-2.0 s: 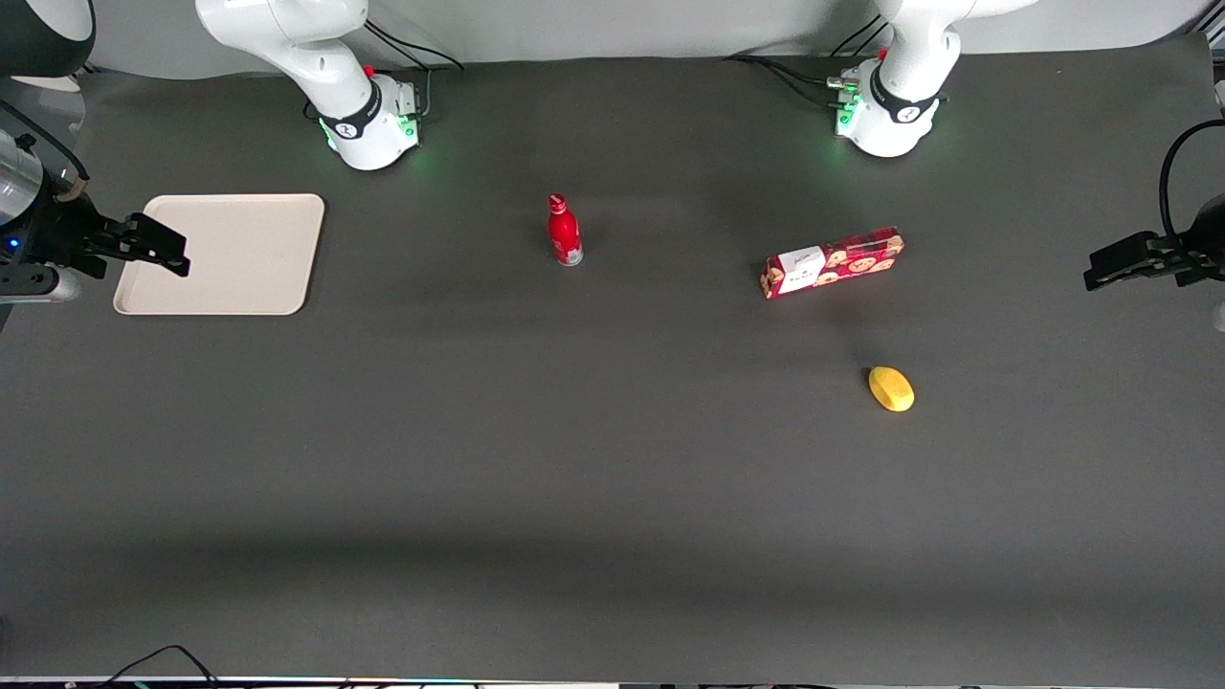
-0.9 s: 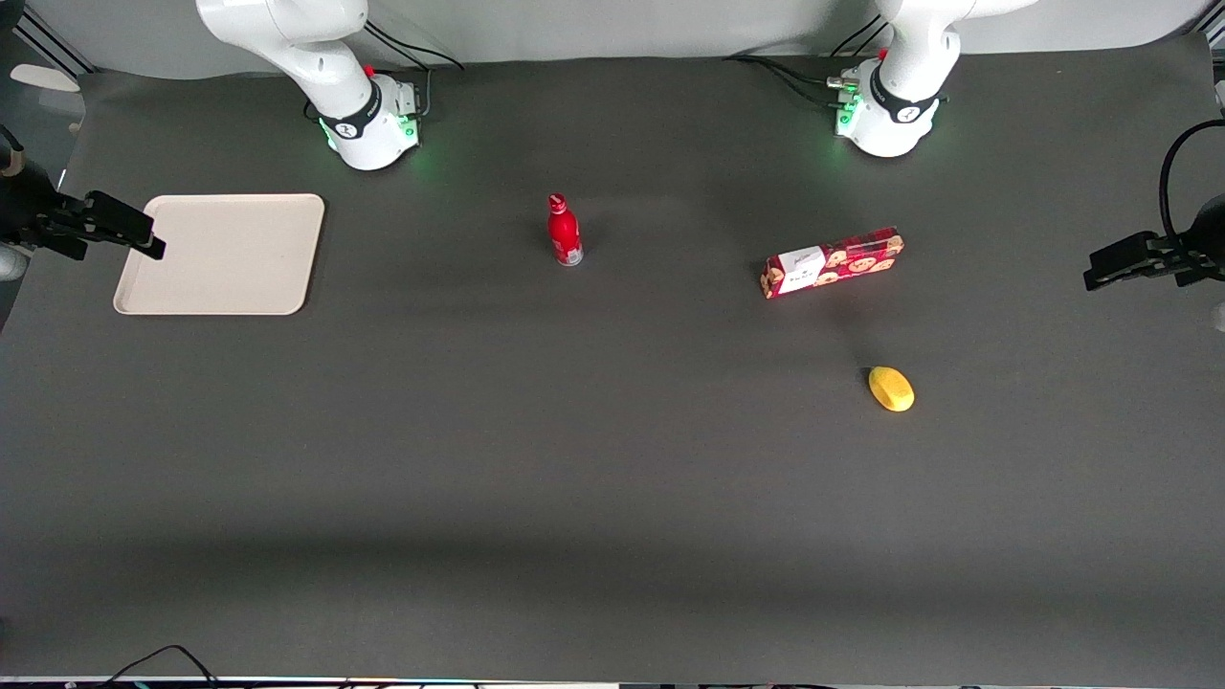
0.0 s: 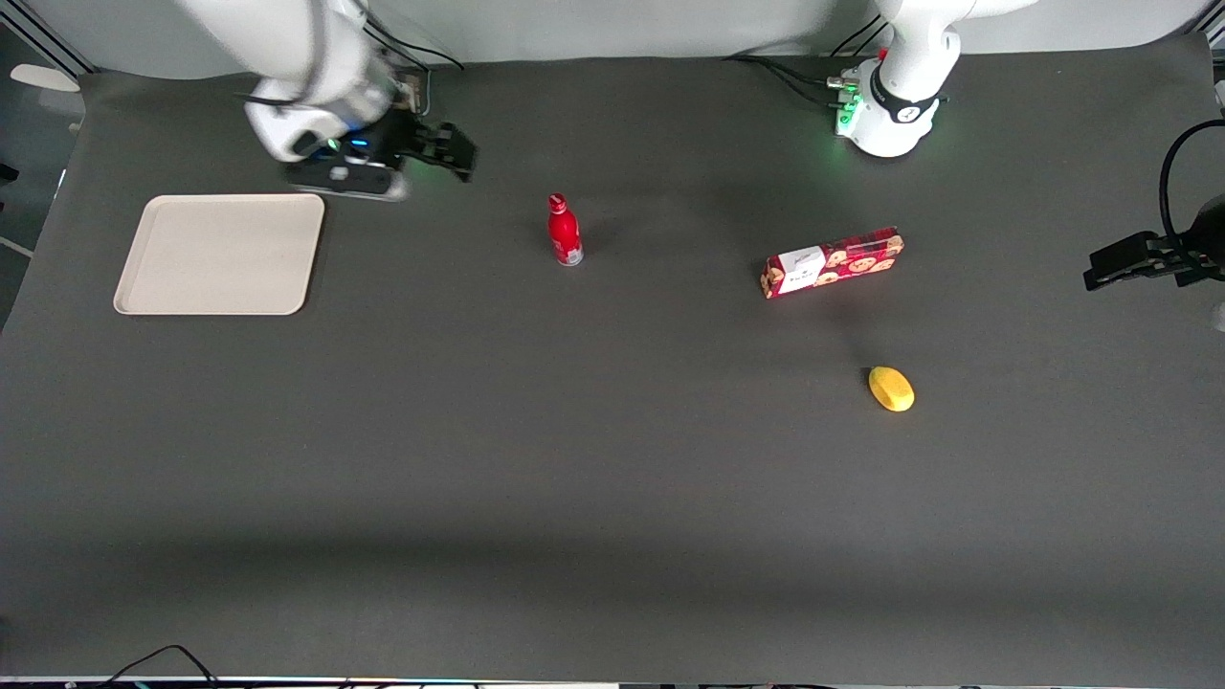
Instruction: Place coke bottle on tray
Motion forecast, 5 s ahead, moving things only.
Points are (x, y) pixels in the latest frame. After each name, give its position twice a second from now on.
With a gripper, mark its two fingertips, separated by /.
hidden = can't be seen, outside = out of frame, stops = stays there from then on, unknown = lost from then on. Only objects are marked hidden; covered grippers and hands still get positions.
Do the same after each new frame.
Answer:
red coke bottle: (565, 232) (565, 232) (565, 232) (565, 232) (564, 232) (563, 232) (563, 232) (556, 223) (479, 217) (313, 156) (163, 157)
gripper: (397, 168)/(460, 175) (512, 178)/(564, 191) (529, 189)/(578, 203) (531, 192)/(577, 208) (538, 192)/(579, 207) (538, 199)/(573, 211) (548, 204)/(564, 209) (548, 196)/(565, 201) (459, 181)/(481, 186) (268, 118)/(295, 120) (37, 71)/(66, 69)

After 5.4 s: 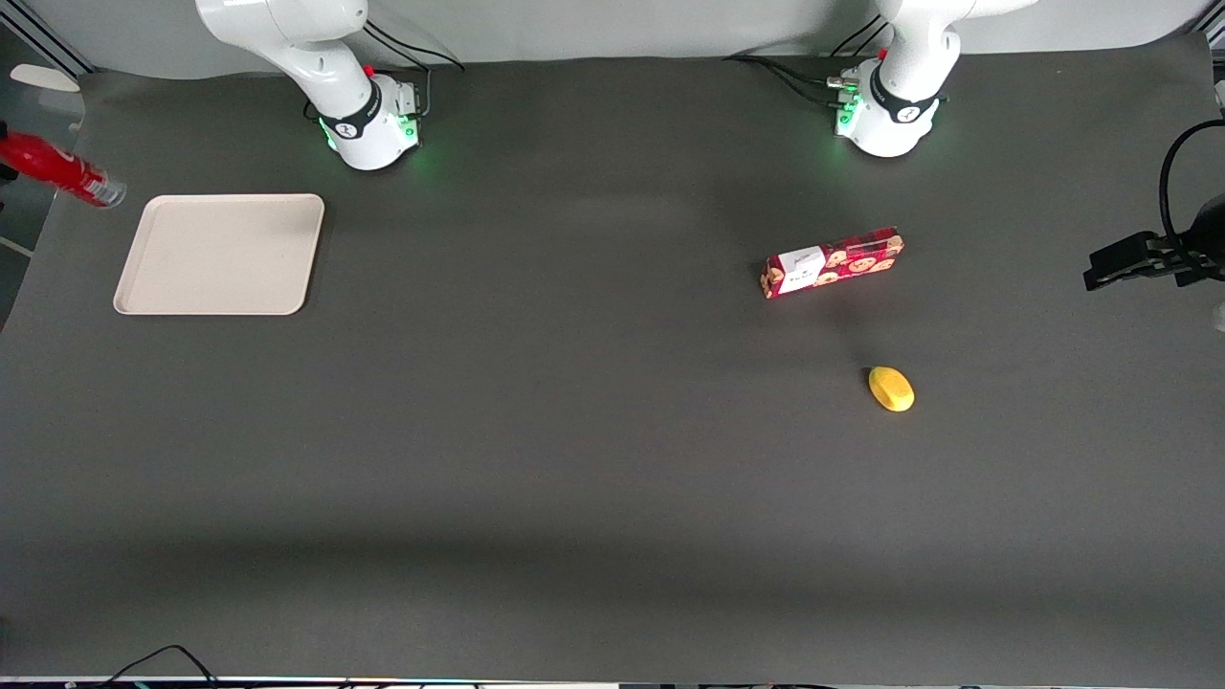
red coke bottle: (54, 167) (67, 197) (80, 227) (100, 257) (111, 263) (117, 266) stops
gripper: outside/(6, 135) (15, 200)/(36, 196) (21, 199)/(41, 195) (52, 238)/(72, 234) (68, 251)/(86, 247) (66, 248)/(84, 244) (72, 252)/(91, 248) (46, 254)/(93, 242) outside/(34, 228) outside/(11, 212) (49, 199)/(127, 182)

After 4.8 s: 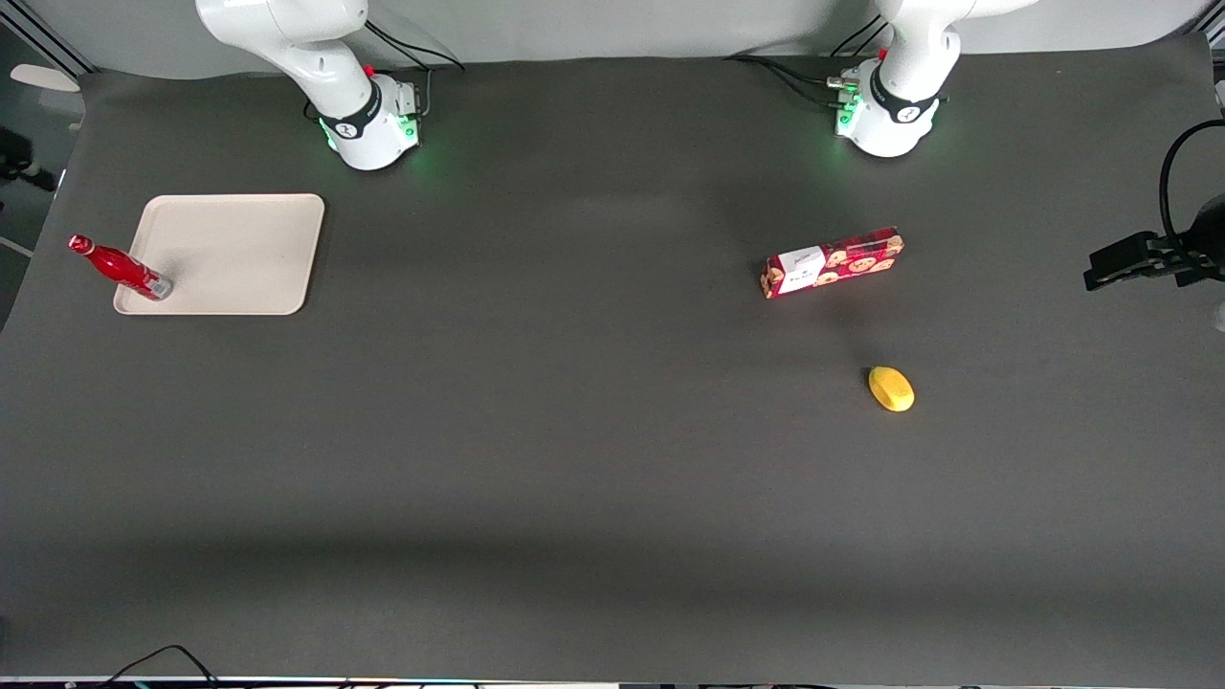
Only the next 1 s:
gripper: outside/(55, 188) (135, 212)/(213, 201) (160, 259)/(233, 251)

